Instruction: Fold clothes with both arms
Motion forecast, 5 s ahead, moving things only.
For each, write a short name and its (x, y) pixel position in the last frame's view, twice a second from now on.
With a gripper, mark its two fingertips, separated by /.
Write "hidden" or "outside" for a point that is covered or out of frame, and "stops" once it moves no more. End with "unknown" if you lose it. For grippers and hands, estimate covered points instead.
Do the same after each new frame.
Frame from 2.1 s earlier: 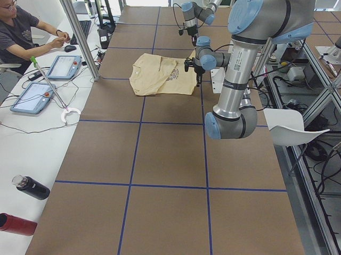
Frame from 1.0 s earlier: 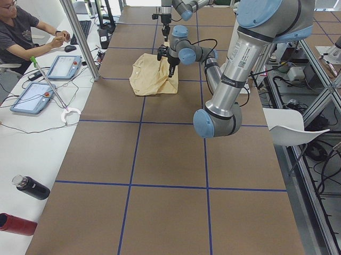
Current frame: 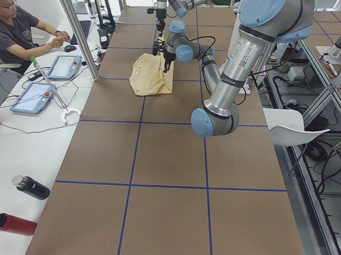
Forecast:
robot's left gripper: (165, 73)/(165, 72) (164, 70)/(164, 70) (156, 72)/(156, 72) (150, 76)/(150, 75) (146, 79)/(146, 79) (141, 83)/(141, 83) (138, 83)/(138, 82) (135, 84)/(135, 84) (134, 88)/(134, 88) (133, 87)/(133, 87) (133, 83)/(133, 83)
robot's right gripper: (161, 37)/(161, 37) (158, 35)/(159, 35) (155, 36)/(155, 36) (151, 39)/(151, 39) (146, 41)/(146, 41) (142, 45)/(142, 45) (142, 49)/(142, 49) (143, 51)/(143, 51) stops

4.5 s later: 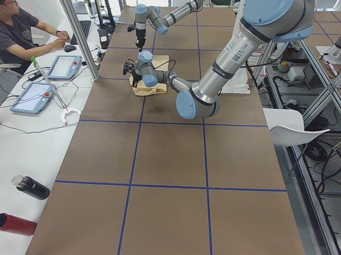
yellow T-shirt: (150, 75) (150, 75) (150, 75) (150, 75) (150, 75) (150, 75) (150, 75) (150, 75) (152, 76) (158, 77) (165, 78)
robot's left gripper: (133, 87)/(133, 87) (133, 83)/(133, 83) (133, 87)/(134, 81) (131, 87)/(133, 77) stops
robot's right gripper: (141, 52)/(141, 52) (141, 53)/(141, 52) (139, 54)/(142, 52) (141, 53)/(145, 49) (157, 54)/(161, 51) (164, 59)/(168, 55) (164, 60)/(168, 56) (165, 60)/(168, 58) (167, 60)/(167, 59) (173, 61)/(173, 61) (190, 69)/(190, 69)

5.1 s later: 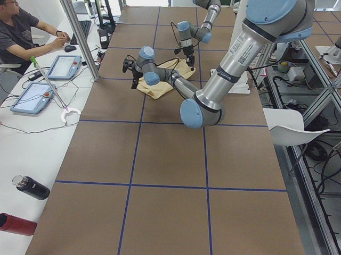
yellow T-shirt: (166, 78) (173, 79) stops
robot's left gripper: (133, 88)/(135, 77) (133, 89)/(135, 79) (134, 88)/(136, 77) (143, 91)/(145, 79) (157, 94)/(157, 83) (160, 98)/(160, 87) (160, 100)/(159, 90) (158, 100)/(158, 92) (158, 98)/(158, 93) (158, 97)/(158, 94) (159, 93)/(159, 93)
robot's right gripper: (192, 70)/(192, 70) (203, 75)/(204, 75) (198, 74)/(200, 72) (176, 64)/(181, 62) (167, 60)/(172, 58) stops

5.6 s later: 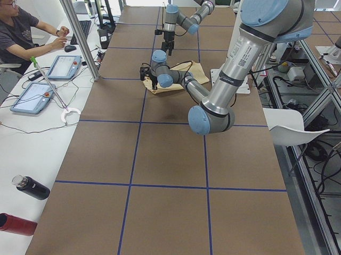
yellow T-shirt: (175, 78) (172, 80) (168, 81) (164, 83) stops
robot's left gripper: (151, 89)/(151, 89) (139, 88)/(139, 88) (132, 90)/(132, 90) (128, 92)/(128, 92) (127, 92)/(127, 92) (125, 91)/(125, 86) (127, 96)/(128, 85) (131, 98)/(132, 86) stops
robot's right gripper: (164, 58)/(170, 56) (164, 57)/(169, 56) (164, 57)/(169, 56) (164, 57)/(169, 56) (164, 57)/(169, 56) (164, 58)/(169, 56) (166, 62)/(168, 59) (175, 71)/(175, 64) (182, 74)/(181, 67) (184, 76)/(182, 68) (185, 76)/(183, 68)

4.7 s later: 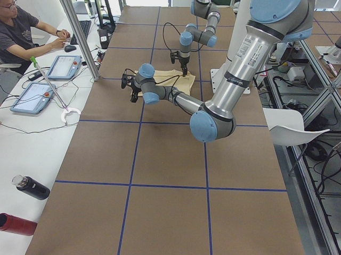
robot's right gripper: (184, 76)/(182, 68) (185, 76)/(183, 68) (185, 75)/(183, 66) (183, 73)/(181, 64) (183, 69)/(181, 61) (181, 67)/(179, 58) (168, 69)/(165, 61) (161, 73)/(159, 65) (161, 73)/(159, 65) (160, 72)/(157, 64) (157, 68)/(155, 60)

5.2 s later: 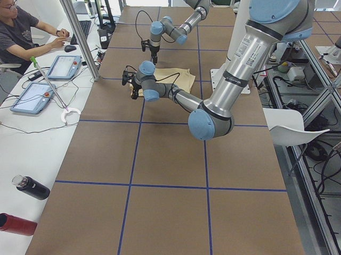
robot's left gripper: (133, 97)/(134, 85) (135, 96)/(136, 84) (151, 89)/(150, 77) (175, 90)/(172, 78) (185, 93)/(181, 82) (188, 96)/(184, 85) (189, 98)/(185, 87) (189, 97)/(186, 88) (190, 97)/(187, 89) (189, 95)/(188, 91) (189, 92)/(188, 92)
robot's right gripper: (155, 66)/(153, 58) (153, 61)/(152, 54) (161, 57)/(161, 52) (167, 56)/(168, 51) (169, 56)/(170, 51) stops

